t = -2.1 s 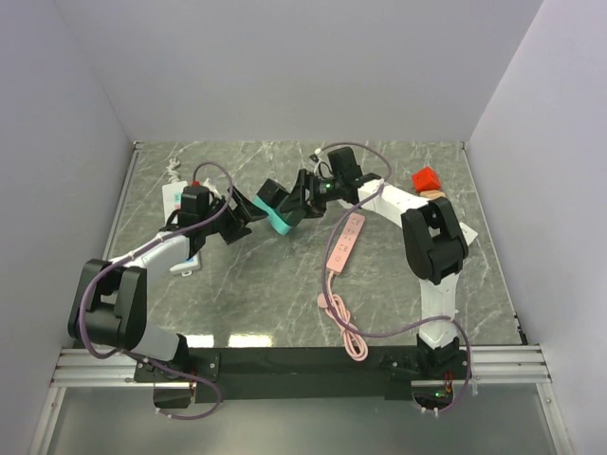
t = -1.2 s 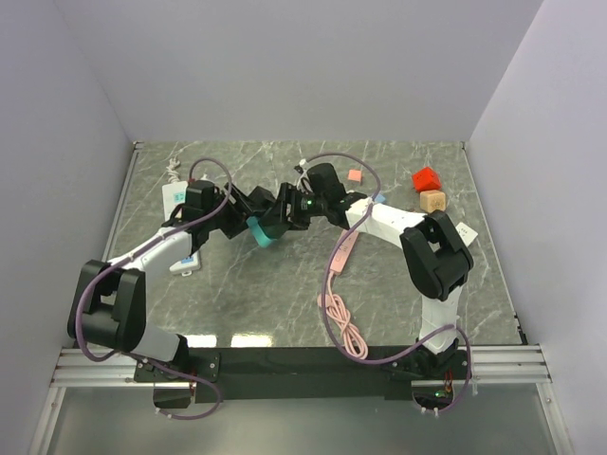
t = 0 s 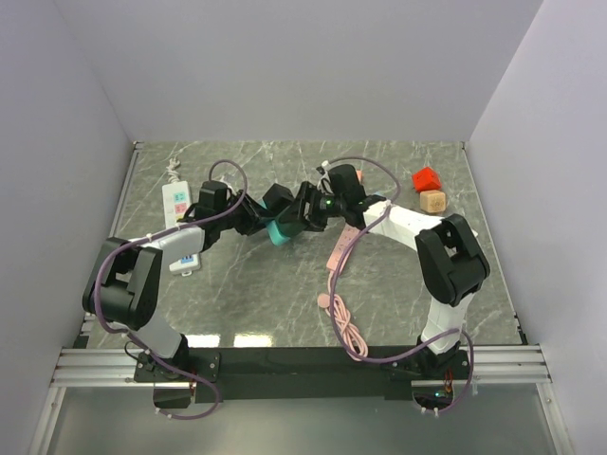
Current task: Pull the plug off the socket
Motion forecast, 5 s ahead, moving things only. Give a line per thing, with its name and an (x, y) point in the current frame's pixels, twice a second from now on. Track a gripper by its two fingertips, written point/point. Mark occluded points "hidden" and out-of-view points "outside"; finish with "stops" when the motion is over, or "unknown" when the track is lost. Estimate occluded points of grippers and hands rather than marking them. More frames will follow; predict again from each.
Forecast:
teal triangular socket: (279, 224) (277, 225) (276, 228) (283, 232) (281, 227) (266, 208) (252, 189) (229, 178) (225, 181) (233, 189) (254, 211)
black cube plug: (278, 198) (275, 196) (274, 200) (282, 203) (280, 197) (264, 177) (248, 158) (223, 146) (219, 148) (227, 157) (253, 180)
dark green cube plug: (290, 221) (313, 199) (354, 189) (379, 203) (389, 208) (393, 210) (398, 213) stops
pink power strip: (345, 242) (345, 242) (345, 242) (345, 242) (344, 242) (342, 242) (340, 243) (270, 224) (227, 221) (207, 226) (208, 227)
robot's left gripper: (269, 222)/(273, 216) (260, 223)/(265, 217) (262, 223)/(267, 217) (270, 226)/(275, 221) (275, 227)/(280, 222) (265, 221)/(270, 215) (238, 182)/(243, 176) (215, 173)/(219, 167) (214, 182)/(218, 176) (215, 182)/(219, 176) (243, 202)/(247, 197)
robot's right gripper: (282, 218)/(295, 225) (317, 179)/(333, 184) (363, 185)/(374, 198) (372, 194)/(381, 209) (385, 186)/(400, 208) (344, 217)/(369, 229) (328, 249)/(347, 254) (257, 229)/(271, 231) (212, 226)/(224, 232) (217, 228)/(237, 241) (292, 174)/(311, 187)

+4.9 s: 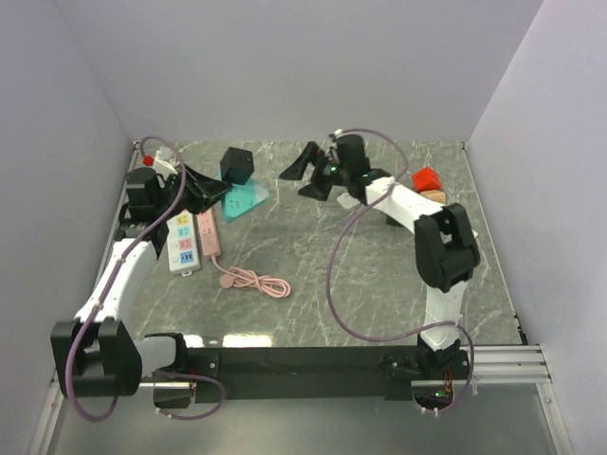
teal triangular socket: (241, 196) (274, 232) (284, 240) (290, 243) (289, 243) (290, 243) (293, 239) (293, 233) (298, 227) (292, 226) (285, 225)
black cube plug: (237, 165) (279, 203) (295, 215) (303, 218) (302, 217) (301, 217) (299, 213) (299, 208) (306, 203) (324, 191) (344, 184)
robot's left gripper: (228, 191)/(231, 185) (266, 231)/(271, 226) (278, 229)/(284, 225) (284, 231)/(291, 227) (282, 229)/(289, 225) (281, 230)/(287, 226) (285, 233)/(295, 227) (290, 238)/(297, 235) (295, 233)/(301, 230) (293, 238)/(299, 235) (285, 233)/(291, 229)
robot's right gripper: (280, 178)/(297, 193) (308, 189)/(331, 199) (300, 204)/(322, 218) (294, 207)/(318, 224) (292, 210)/(314, 230) (286, 215)/(299, 230) (285, 213)/(300, 224) (284, 209)/(300, 218) (294, 204)/(308, 214) (293, 209)/(307, 219) (328, 189)/(341, 200)

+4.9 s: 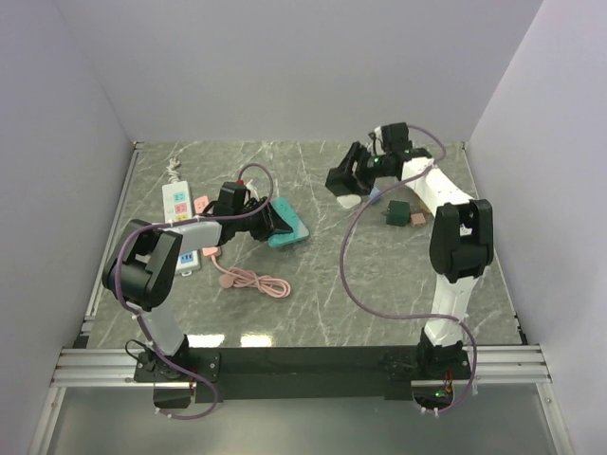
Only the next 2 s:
teal triangular socket: (287, 226) (270, 219) (227, 208) (215, 209) (220, 200)
black cube plug: (340, 181) (365, 205) (369, 211) (355, 216) (352, 223)
dark green cube plug: (398, 213) (406, 214) (417, 217) stops
robot's left gripper: (285, 233)/(291, 229) (276, 230)/(282, 226) (225, 214)/(230, 208) (200, 216)/(215, 194) (192, 205)/(209, 184)
robot's right gripper: (328, 181)/(340, 192) (357, 206)/(369, 220) (361, 198)/(377, 218) (363, 183)/(381, 202) (369, 177)/(391, 193)

